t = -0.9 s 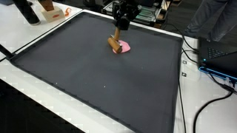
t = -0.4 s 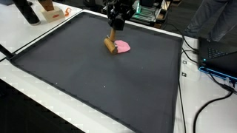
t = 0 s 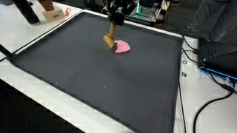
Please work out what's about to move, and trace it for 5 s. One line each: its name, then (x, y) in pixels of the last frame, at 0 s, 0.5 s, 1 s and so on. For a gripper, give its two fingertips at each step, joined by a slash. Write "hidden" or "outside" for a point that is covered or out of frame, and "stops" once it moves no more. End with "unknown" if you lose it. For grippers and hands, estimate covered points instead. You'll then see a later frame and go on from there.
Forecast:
wooden dough roller: (110, 39) (110, 30) (109, 30) (118, 32) (132, 39) (138, 45) (136, 47) (134, 48) (132, 49) (127, 43) (122, 36)
gripper: (110, 20)/(118, 21) (110, 7)/(119, 9) (110, 7)/(118, 10) (122, 8)/(127, 10) (138, 18)/(139, 17) (146, 28)/(142, 25) (145, 34)/(139, 29) (141, 35)/(136, 30) (138, 35)/(133, 30) (136, 33)/(131, 28) (129, 23)/(128, 20)

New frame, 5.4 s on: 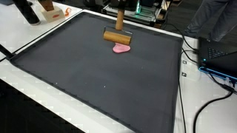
wooden dough roller: (118, 31) (111, 24) (107, 25) (108, 29) (111, 32) (111, 34) (108, 34) (106, 35) (105, 34) (104, 31) (109, 23)
gripper: (120, 8)/(123, 7) outside (102, 1)/(111, 2) (102, 10)/(111, 10) (104, 15)/(112, 14) (103, 17)/(111, 16) (100, 17)/(108, 16) (97, 18)/(105, 17) (96, 17)/(104, 16) (95, 11)/(104, 10) outside

